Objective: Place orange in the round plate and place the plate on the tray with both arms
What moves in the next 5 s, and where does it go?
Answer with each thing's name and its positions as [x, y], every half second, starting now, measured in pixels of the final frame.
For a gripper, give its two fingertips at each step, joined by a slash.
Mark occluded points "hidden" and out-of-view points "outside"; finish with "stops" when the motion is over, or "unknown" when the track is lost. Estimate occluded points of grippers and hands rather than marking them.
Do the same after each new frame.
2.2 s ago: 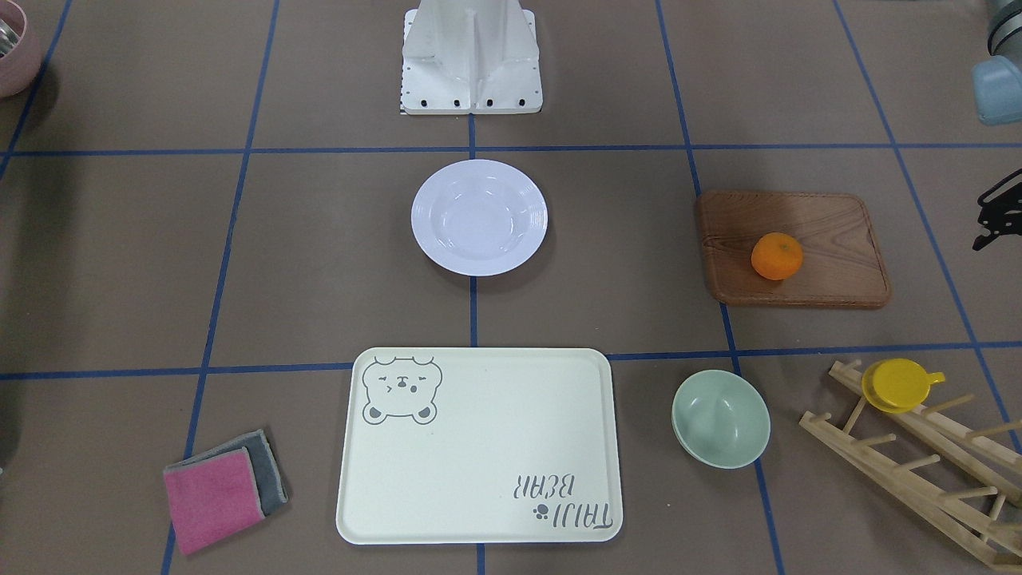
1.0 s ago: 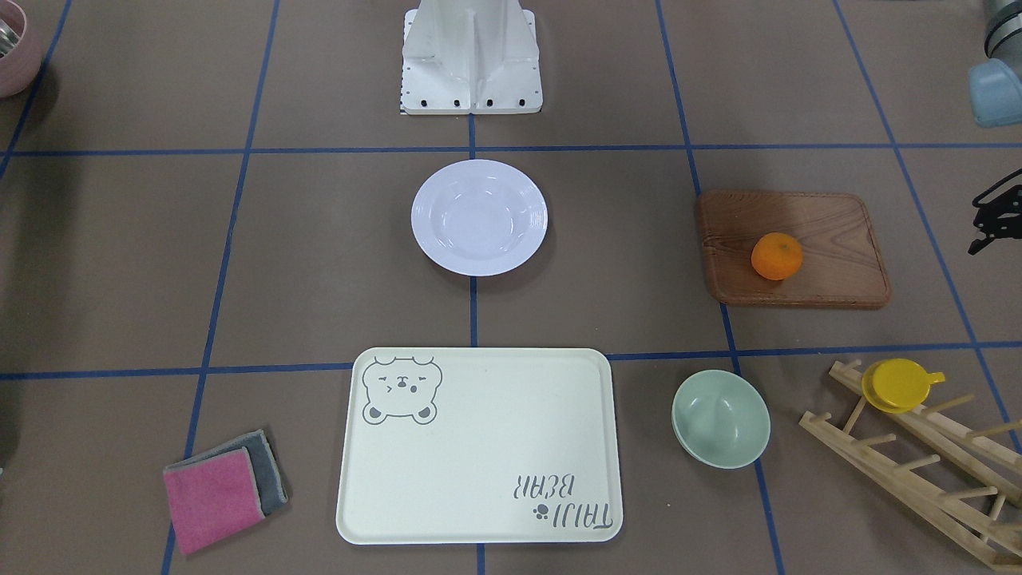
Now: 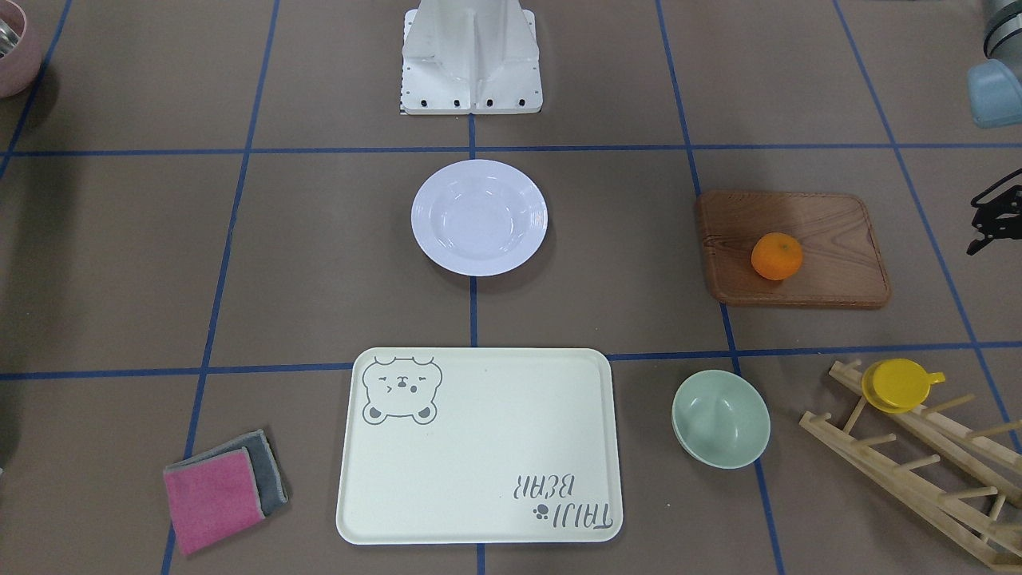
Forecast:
robot's left gripper: outside/[974, 252] outside/[973, 252] [969, 285]/[906, 253] [837, 267]/[781, 241] [803, 257]/[750, 232] [804, 256]/[753, 231] [802, 257]/[751, 232] [803, 257]/[752, 232] [809, 262]/[758, 239] [809, 268]/[757, 245] [803, 274]/[752, 251]

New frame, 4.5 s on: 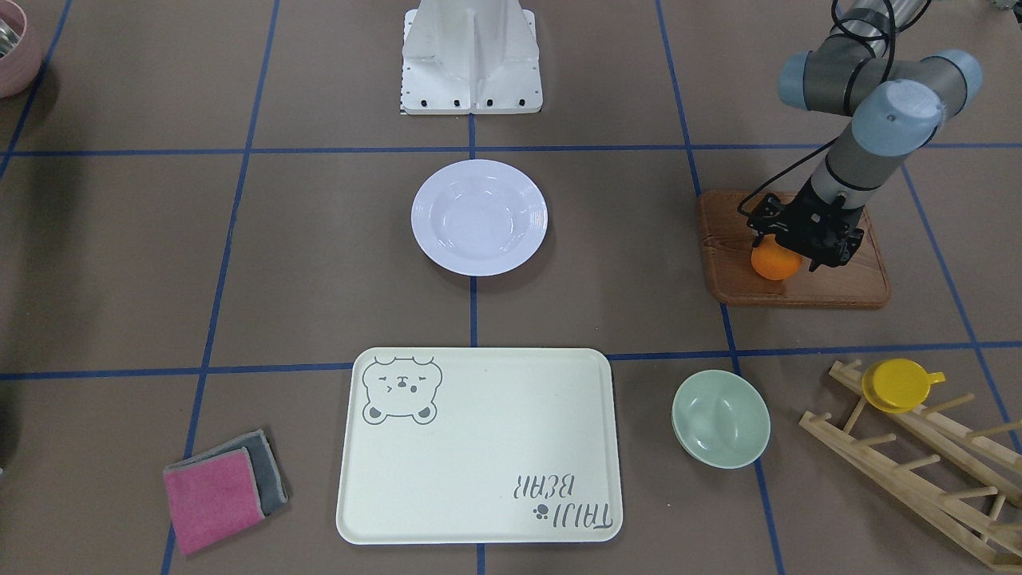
orange: [776, 256] [774, 256] [765, 257] [677, 252] [578, 231] [505, 216] [489, 212] [482, 212] stops
robot's left gripper: [809, 268]/[757, 245] [803, 274]/[752, 251] [786, 273]/[746, 255] [694, 269]/[652, 252] [567, 237]/[525, 220] [521, 230]/[479, 215] [507, 225]/[468, 210] [500, 222]/[461, 208] [498, 225]/[460, 211] [500, 230]/[454, 210] [512, 217]/[461, 194]
robot's right gripper: outside outside outside outside outside outside [7, 244]/outside [11, 244]/outside [13, 245]/outside [13, 245]/outside [43, 253]/outside

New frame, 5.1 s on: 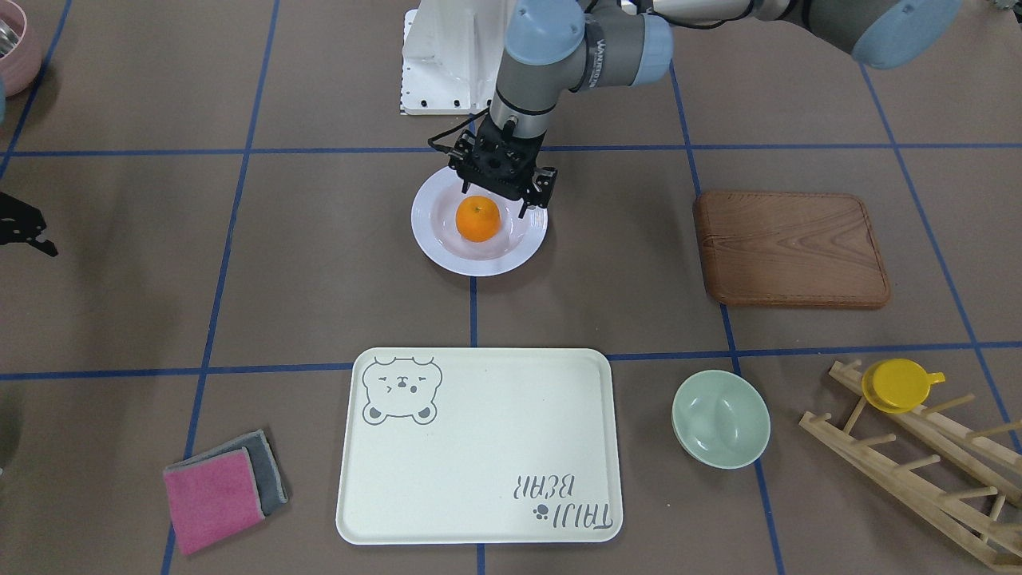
orange: [477, 219] [477, 219] [477, 219] [477, 219] [477, 219] [477, 219] [477, 219] [477, 219] [490, 217] [504, 214] [498, 248]
white round plate: [479, 217] [479, 217] [479, 217] [479, 217] [479, 217] [479, 217] [479, 217] [479, 217] [482, 217] [485, 216] [483, 245]
robot's left gripper: [520, 215]/[469, 191] [578, 232]/[527, 205] [613, 246]/[562, 217] [640, 253]/[588, 227] [680, 266]/[625, 243] [798, 273]/[738, 248] [823, 271]/[764, 245] [824, 270]/[764, 244] [832, 266]/[773, 240] [838, 266]/[779, 240] [846, 267]/[786, 242]
robot's right gripper: [61, 255]/outside [225, 259]/[171, 291] [380, 235]/[331, 257] [426, 215]/[390, 237] [414, 211]/[389, 232] [422, 188]/[401, 210] [427, 188]/[408, 206] [438, 196]/[421, 211] [443, 205]/[435, 213] [441, 208]/[439, 210] [436, 219]/[435, 221]

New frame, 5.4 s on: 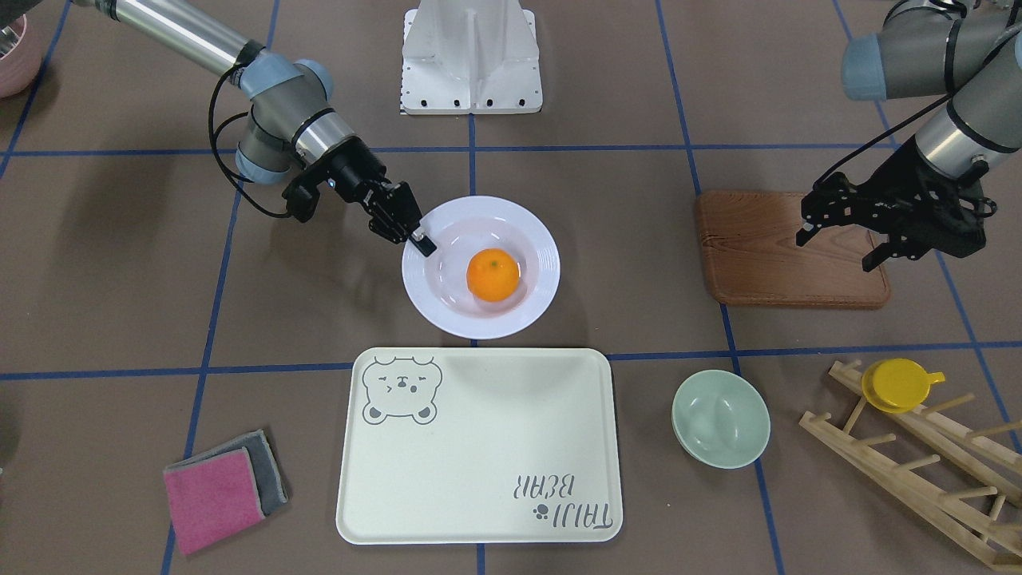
orange: [493, 275] [497, 350] [500, 426] [499, 460] stops
white round plate: [481, 267] [483, 339] [486, 411] [487, 445] stops
robot's left gripper: [866, 266]/[804, 242] [893, 255]/[830, 233] [899, 255]/[835, 233] [899, 257]/[834, 235] [910, 260]/[844, 236] [964, 274]/[893, 243] [975, 282]/[905, 251] [979, 282]/[911, 248] [1012, 273]/[945, 238] [1015, 261]/[950, 225] [1015, 261]/[950, 226]
robot's right gripper: [432, 270]/[430, 271] [444, 380]/[442, 380] [448, 409]/[443, 407] [420, 356]/[400, 356] [323, 312]/[295, 321] [132, 298]/[81, 325] outside outside outside outside outside

